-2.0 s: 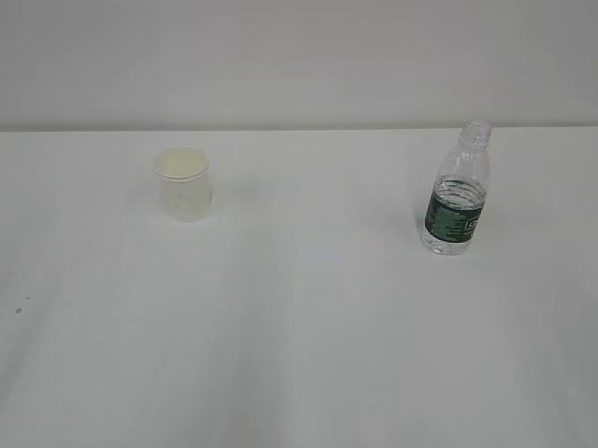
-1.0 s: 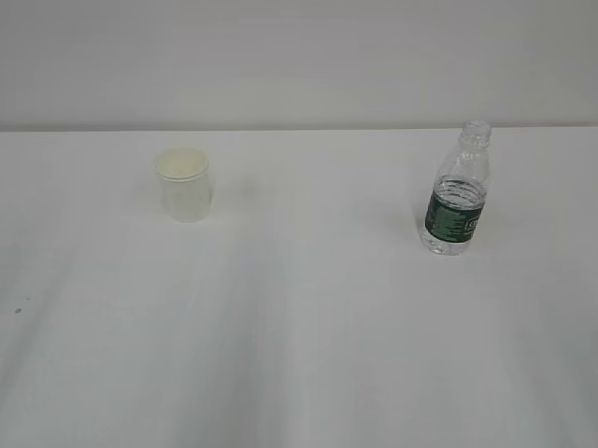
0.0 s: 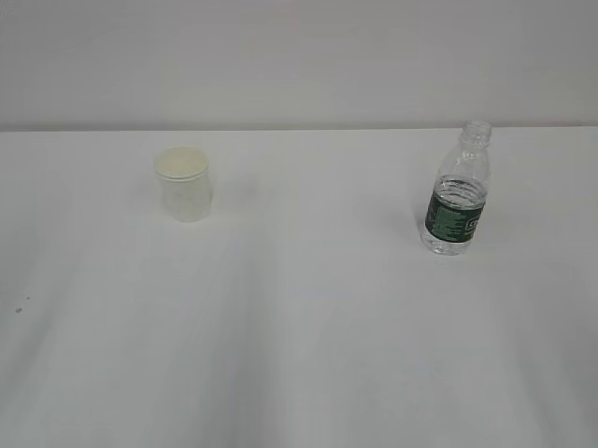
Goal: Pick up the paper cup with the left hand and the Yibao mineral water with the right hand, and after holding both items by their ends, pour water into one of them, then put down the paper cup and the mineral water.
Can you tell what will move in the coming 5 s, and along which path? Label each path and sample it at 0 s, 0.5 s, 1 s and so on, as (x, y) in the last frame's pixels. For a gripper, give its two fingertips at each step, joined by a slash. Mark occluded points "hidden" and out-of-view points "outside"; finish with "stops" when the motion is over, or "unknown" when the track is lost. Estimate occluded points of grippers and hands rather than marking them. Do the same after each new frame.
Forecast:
robot's left gripper: outside outside outside/(27, 208) (23, 229)/(74, 236) (17, 215)/(68, 221) (16, 215)/(66, 220) (17, 215)/(65, 220) (16, 213)/(65, 218) (17, 211)/(66, 216) (32, 227)/(80, 233) (38, 229)/(93, 236)
robot's right gripper: outside outside outside outside outside (596, 193)/outside (575, 203)/outside (568, 237)/outside (567, 267)/outside (529, 269)/(588, 258) (504, 306)/(559, 294)

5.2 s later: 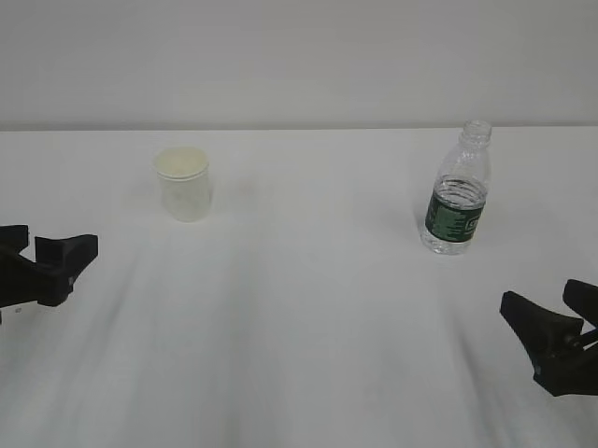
robot's left gripper: (40, 233)/(97, 241) (47, 252)/(102, 261) (41, 302)/(95, 309) (29, 290)/(82, 295) outside/(47, 283) (9, 310)/(60, 316) (17, 295)/(67, 299) (29, 293)/(77, 297) stops
robot's right gripper: (504, 305)/(559, 293) (504, 305)/(559, 293) (505, 305)/(559, 292) (505, 304)/(560, 292) (506, 303)/(560, 291) (507, 302)/(562, 291) (507, 300)/(562, 289) (506, 291)/(561, 280) (499, 286)/(559, 271) (479, 297)/(535, 280) (473, 283)/(529, 267)

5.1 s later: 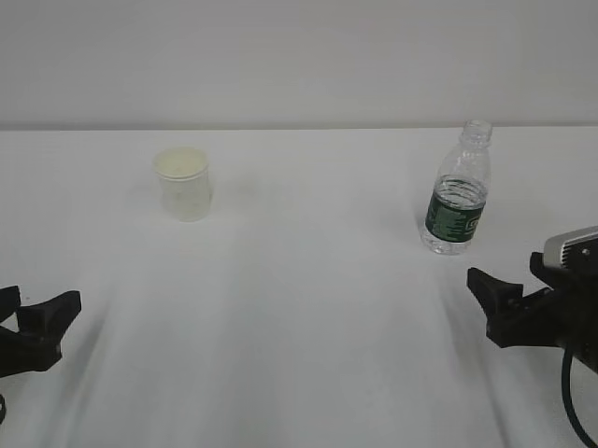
robot's left gripper: (30, 295)/(78, 299) (30, 295)/(78, 299) (44, 268)/(91, 271) (79, 264)/(123, 271) (93, 251)/(136, 259) stops
robot's right gripper: (470, 280)/(525, 265) (460, 271)/(513, 257) (456, 266)/(509, 252) (456, 263)/(508, 249) (455, 261)/(507, 248) (448, 265)/(498, 252) (443, 255)/(492, 243) (437, 254)/(485, 242) (433, 241)/(481, 230) (434, 226)/(482, 216) (430, 214)/(478, 205)

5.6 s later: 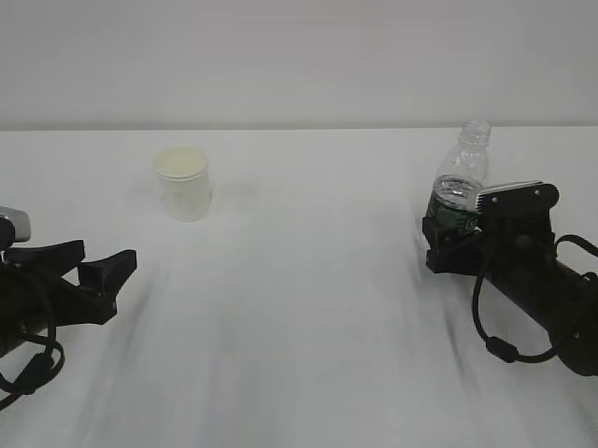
clear water bottle with green label: (458, 191) (458, 191) (458, 191) (458, 191) (458, 191) (458, 191) (456, 191) (454, 191) (448, 192) (445, 173) (446, 160)
robot's left gripper: (95, 250)/(136, 258) (94, 250)/(135, 258) (94, 250)/(135, 257) (94, 250)/(135, 257) (93, 250)/(134, 257) (93, 250)/(134, 257) (93, 250)/(134, 257) (93, 250)/(134, 257) (93, 250)/(134, 257) (93, 250)/(134, 257) (96, 263)/(136, 270)
robot's right gripper: (425, 227)/(470, 218) (421, 212)/(465, 203) (419, 217)/(461, 208) (420, 215)/(461, 207) (419, 207)/(461, 199) (419, 206)/(461, 199) (422, 207)/(458, 200) (421, 205)/(456, 199) (411, 209)/(445, 202) (408, 193)/(442, 184) (409, 183)/(444, 172)

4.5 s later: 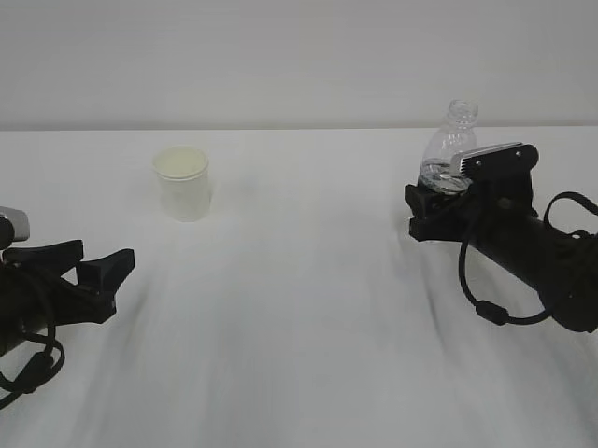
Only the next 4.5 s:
clear water bottle with green label: (445, 174) (447, 160) (443, 162) (440, 164) (438, 166) stops
robot's left gripper: (93, 250)/(134, 257) (96, 262)/(136, 269) (118, 231)/(157, 238) (135, 220)/(171, 228) (148, 222)/(183, 230) (155, 213)/(191, 221) (164, 208)/(201, 216) (167, 198)/(204, 206) (175, 199)/(211, 206) (170, 192)/(206, 198)
robot's right gripper: (408, 193)/(442, 184) (409, 184)/(444, 172) (408, 187)/(443, 173) (399, 192)/(433, 179) stops

